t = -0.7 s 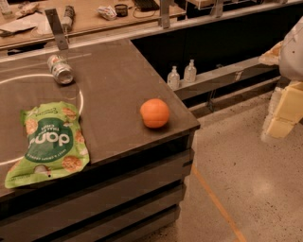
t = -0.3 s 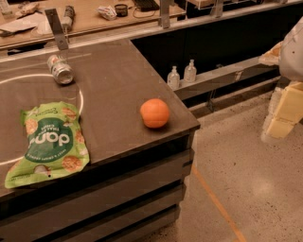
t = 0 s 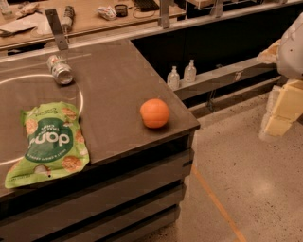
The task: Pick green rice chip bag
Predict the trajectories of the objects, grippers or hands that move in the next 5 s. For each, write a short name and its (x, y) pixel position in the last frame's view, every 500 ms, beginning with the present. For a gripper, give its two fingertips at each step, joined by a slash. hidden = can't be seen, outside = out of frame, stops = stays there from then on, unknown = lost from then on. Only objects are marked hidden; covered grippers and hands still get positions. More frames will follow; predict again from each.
green rice chip bag: (49, 145) (49, 145) (49, 145) (49, 145) (49, 145) (49, 145) (49, 145) (49, 145) (48, 145) (45, 145) (41, 147)
robot gripper: (267, 138)/(258, 59) (225, 115)/(206, 42) (171, 101)/(149, 32) (121, 96)/(95, 29) (94, 100)/(54, 34) (96, 105)/(42, 46) (99, 114)/(35, 70) (93, 122)/(21, 96) (86, 130)/(10, 117) (78, 136)/(8, 131) (71, 138)/(18, 138)

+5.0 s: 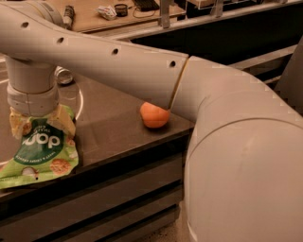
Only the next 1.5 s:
green rice chip bag: (41, 147) (40, 145) (38, 144) (40, 114)
robot gripper: (71, 138)/(18, 138) (68, 138)/(20, 137) (65, 138)/(22, 136) (68, 111)/(28, 100)

